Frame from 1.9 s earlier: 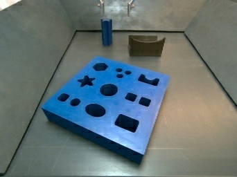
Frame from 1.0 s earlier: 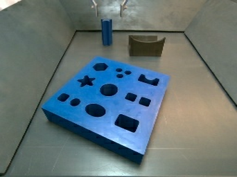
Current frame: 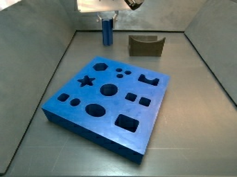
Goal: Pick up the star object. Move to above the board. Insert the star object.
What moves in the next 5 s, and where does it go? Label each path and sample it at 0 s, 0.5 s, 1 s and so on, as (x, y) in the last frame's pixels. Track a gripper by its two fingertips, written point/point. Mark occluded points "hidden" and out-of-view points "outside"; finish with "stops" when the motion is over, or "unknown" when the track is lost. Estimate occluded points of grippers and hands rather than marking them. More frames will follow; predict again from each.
blue star-shaped peg: (107, 32) (107, 33) (110, 31) (115, 25) (120, 12) (120, 5) (116, 1) hidden hidden (99, 23) (94, 38)
gripper: (113, 28)/(104, 29) (113, 28)/(104, 29) (114, 29)/(105, 29) (122, 21)/(112, 22) (129, 5)/(117, 6) outside outside outside outside (115, 12)/(97, 10) (103, 34)/(87, 31)

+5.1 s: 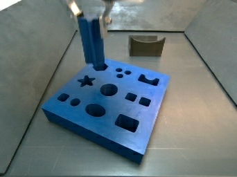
blue star-shaped peg: (92, 42) (90, 51) (89, 54) (87, 58) (85, 62) (85, 63) (85, 65) (85, 68) (84, 72) (84, 78) (84, 80)
gripper: (103, 37)/(87, 34) (100, 48)/(84, 46) (96, 57)/(81, 54) (95, 59)/(80, 55) (94, 59)/(80, 55) (92, 61)/(80, 55) (89, 65)/(78, 59) (92, 66)/(82, 59) (90, 74)/(81, 67) (90, 81)/(81, 73) (89, 82)/(82, 74)

